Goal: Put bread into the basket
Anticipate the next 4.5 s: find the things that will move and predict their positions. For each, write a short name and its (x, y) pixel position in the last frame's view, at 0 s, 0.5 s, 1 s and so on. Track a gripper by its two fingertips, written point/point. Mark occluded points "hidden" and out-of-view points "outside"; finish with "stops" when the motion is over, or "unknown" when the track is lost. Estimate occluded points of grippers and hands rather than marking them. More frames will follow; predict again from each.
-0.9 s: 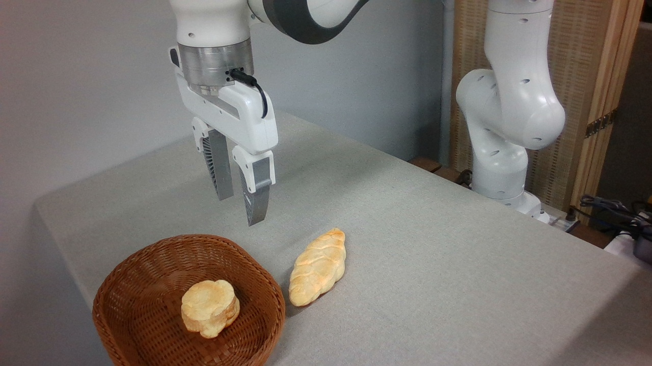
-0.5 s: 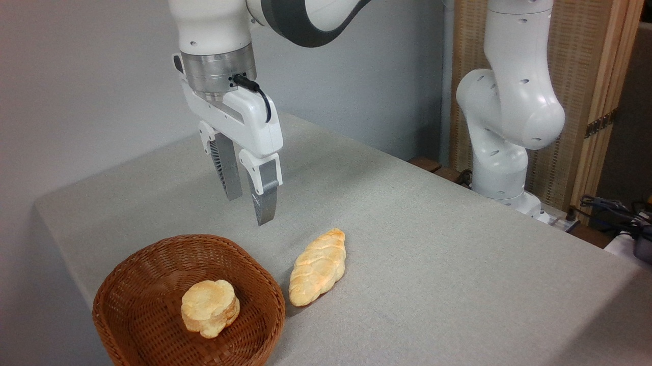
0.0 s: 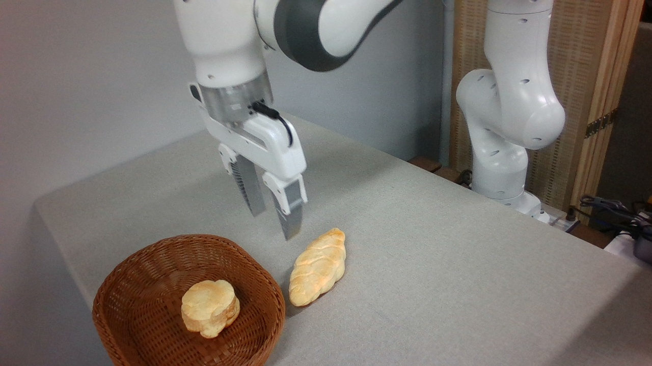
long twisted bread roll: (318, 266) (318, 266) (318, 268) (318, 268) (318, 264) (319, 261) (297, 224) (250, 236) (199, 261) (158, 282)
robot gripper: (258, 215)/(291, 238) (291, 243)/(330, 265) (291, 256)/(328, 279) (293, 264)/(325, 284) (298, 263)/(321, 278) (303, 262)/(317, 272) (281, 224)/(292, 233) (233, 218)/(249, 235) (181, 222)/(203, 249) (139, 226)/(166, 260)

